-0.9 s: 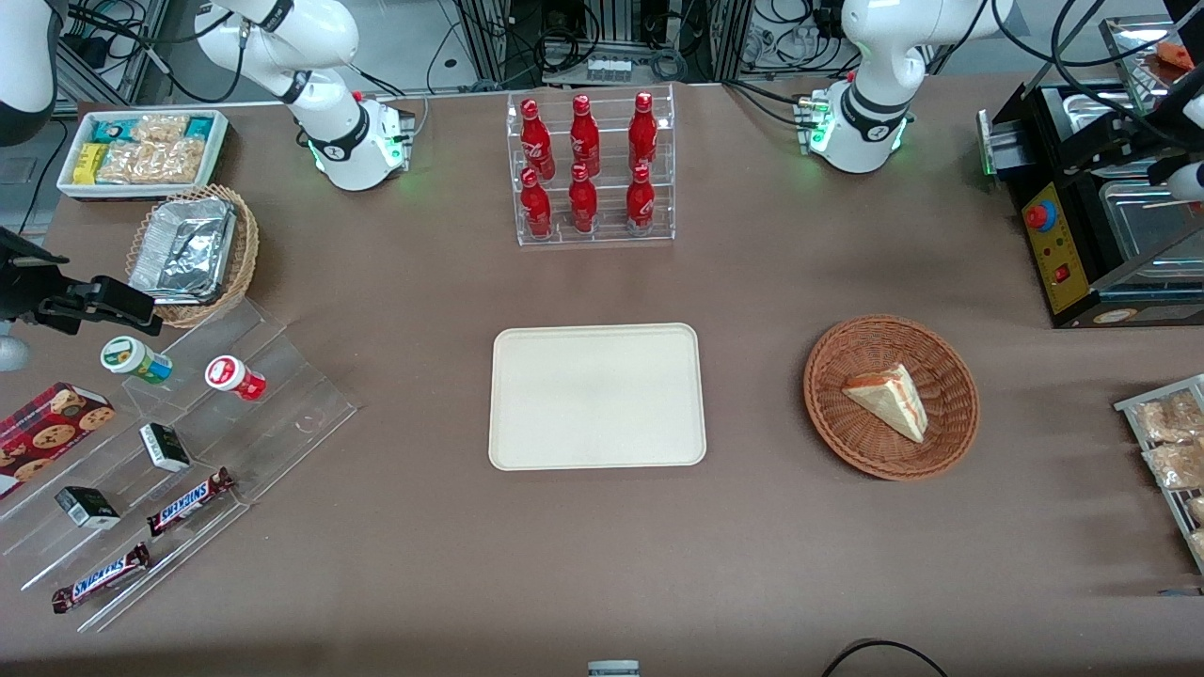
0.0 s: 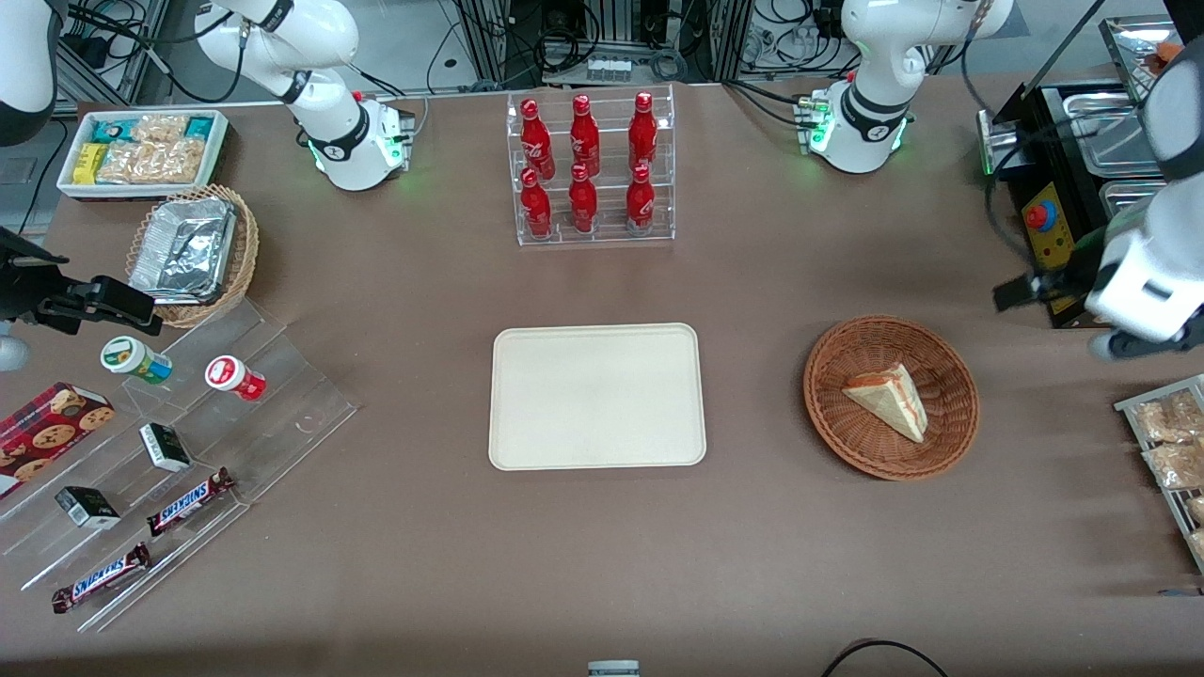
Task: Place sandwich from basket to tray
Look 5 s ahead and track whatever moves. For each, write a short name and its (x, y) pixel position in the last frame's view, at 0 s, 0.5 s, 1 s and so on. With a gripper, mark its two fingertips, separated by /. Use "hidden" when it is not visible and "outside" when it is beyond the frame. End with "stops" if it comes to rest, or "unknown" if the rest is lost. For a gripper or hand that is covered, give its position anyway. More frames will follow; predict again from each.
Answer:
triangular sandwich: (890, 399) (890, 399) (890, 399) (890, 399) (890, 399) (890, 399) (891, 391) (816, 384) (706, 378) (619, 376) (599, 376)
gripper: (1003, 300)/(1075, 284) (974, 373)/(1022, 332) (935, 399)/(968, 355) (899, 406)/(924, 364) (882, 395)/(907, 355) (883, 393)/(897, 370) (893, 385)/(901, 374) (808, 346)/(815, 340) (678, 329)/(686, 326) (612, 343)/(620, 342) (596, 347)/(604, 346)

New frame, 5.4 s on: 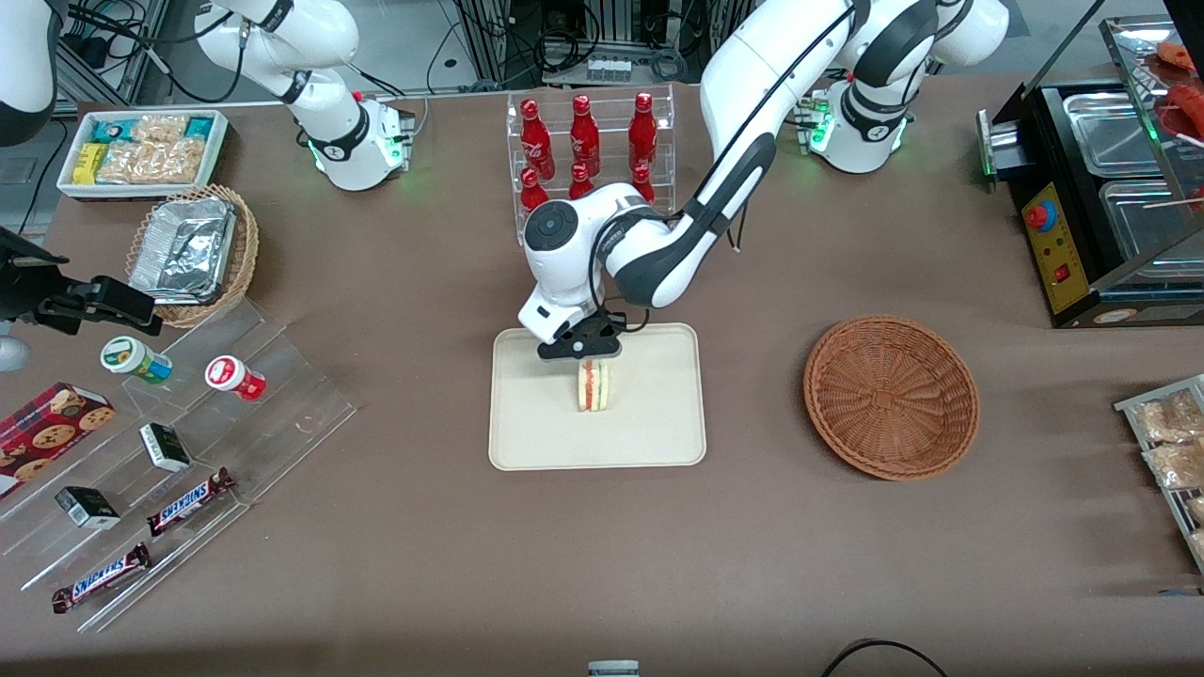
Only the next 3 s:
gripper: (591, 348)/(599, 347) (580, 354)/(608, 351) (609, 354)/(663, 337) (709, 341)/(767, 308) (815, 300)/(882, 264) (944, 268)/(1021, 241) (1042, 222)/(1124, 211)

